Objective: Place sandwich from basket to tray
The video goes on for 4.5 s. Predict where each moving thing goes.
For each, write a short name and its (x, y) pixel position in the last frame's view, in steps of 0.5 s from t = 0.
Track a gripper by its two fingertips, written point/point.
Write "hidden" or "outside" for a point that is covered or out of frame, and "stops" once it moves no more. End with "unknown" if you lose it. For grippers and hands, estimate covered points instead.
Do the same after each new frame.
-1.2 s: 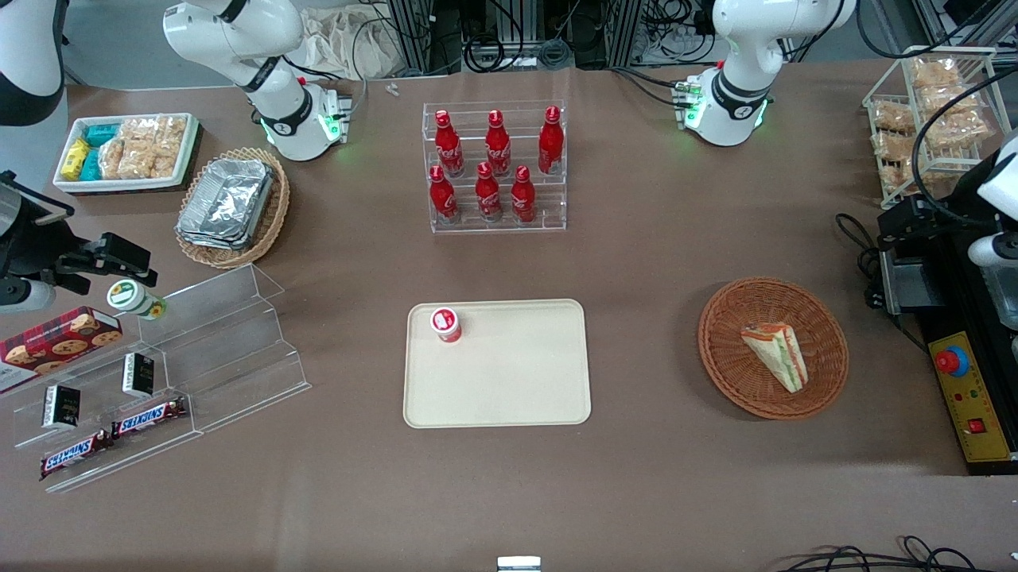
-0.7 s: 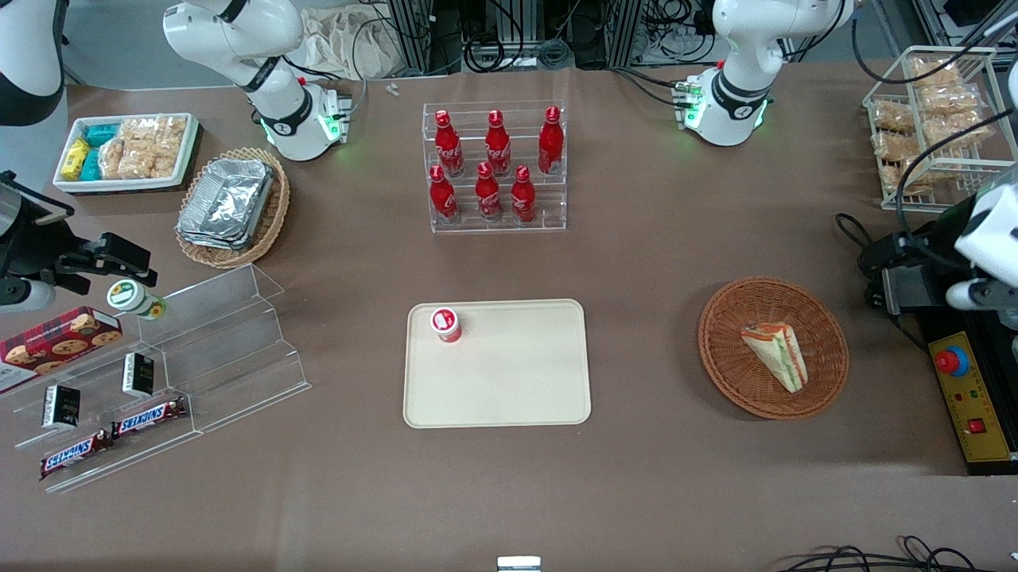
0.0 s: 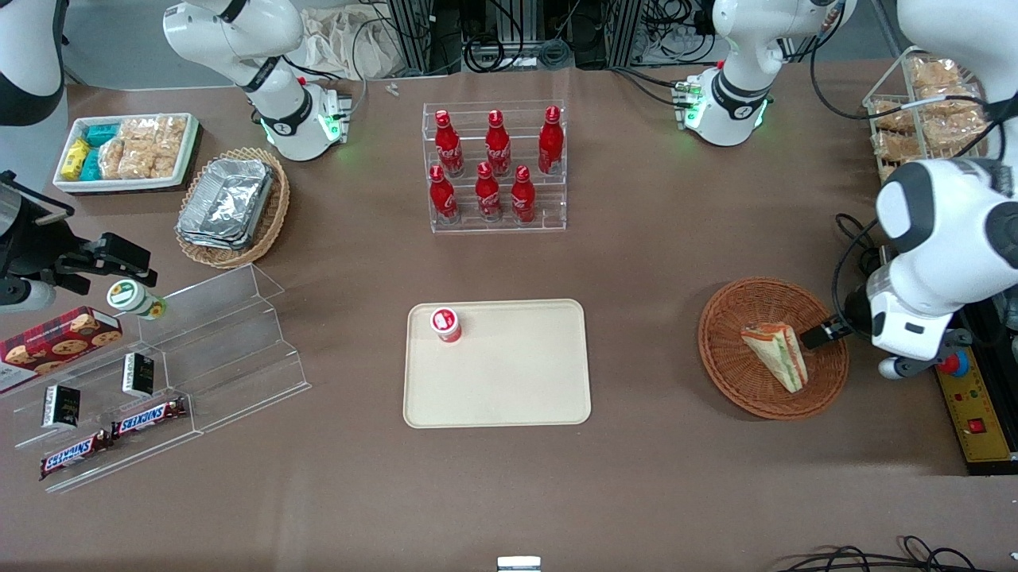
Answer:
wrapped triangular sandwich: (776, 353) (776, 353) (776, 353) (781, 362) (833, 300) (693, 308) (628, 335) (568, 363) stops
gripper: (806, 343)/(847, 323) (770, 354)/(804, 331) (756, 357)/(788, 335) (771, 361)/(783, 351) (826, 299)/(835, 293) (683, 279)/(694, 278) (566, 324)/(575, 324) (556, 343)/(565, 343) (552, 342)/(576, 341) (589, 341)/(638, 324)

